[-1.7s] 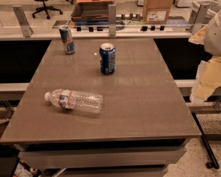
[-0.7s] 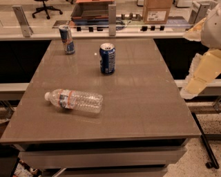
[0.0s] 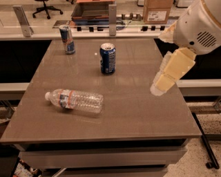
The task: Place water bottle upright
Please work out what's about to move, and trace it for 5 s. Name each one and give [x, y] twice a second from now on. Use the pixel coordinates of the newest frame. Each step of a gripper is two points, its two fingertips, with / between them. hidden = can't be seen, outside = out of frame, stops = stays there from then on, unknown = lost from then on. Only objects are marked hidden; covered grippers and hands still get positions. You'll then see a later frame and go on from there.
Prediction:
robot gripper: [156, 93]/[159, 37] [132, 95]/[139, 42] [112, 98]/[121, 47] [92, 101]/[103, 52] [81, 105]/[92, 58] [75, 111]/[85, 65] [74, 111]/[83, 65] [73, 109]/[82, 62] [68, 110]/[78, 63] [64, 113]/[74, 66] [59, 117]/[69, 71]

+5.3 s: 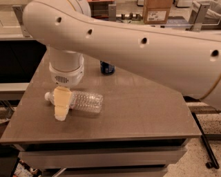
clear plastic water bottle: [76, 101] [76, 101] [76, 101] [76, 100] [75, 101] [74, 96] [75, 91] [71, 82] [65, 73] [60, 67] [56, 67]
robot gripper: [60, 119]/[69, 74] [66, 116]/[73, 80] [69, 110]/[73, 92] [69, 109]/[73, 92] [69, 110]/[73, 93] [68, 105]/[72, 88] [69, 101]/[73, 83] [66, 93]/[70, 75] [61, 84]/[66, 65] [57, 77]/[62, 58] [52, 77]/[59, 58]

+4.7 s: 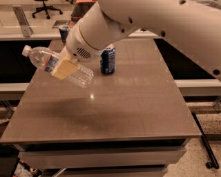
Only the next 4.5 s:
clear plastic water bottle: [59, 67] [54, 66] [50, 68] [55, 73] [59, 77] [64, 78] [66, 79] stops
robot gripper: [56, 77]/[62, 58] [50, 76]/[58, 57] [46, 78]/[54, 58] [48, 82]/[57, 64] [52, 84]/[61, 68] [57, 85]/[66, 71] [59, 86]/[68, 72] stops

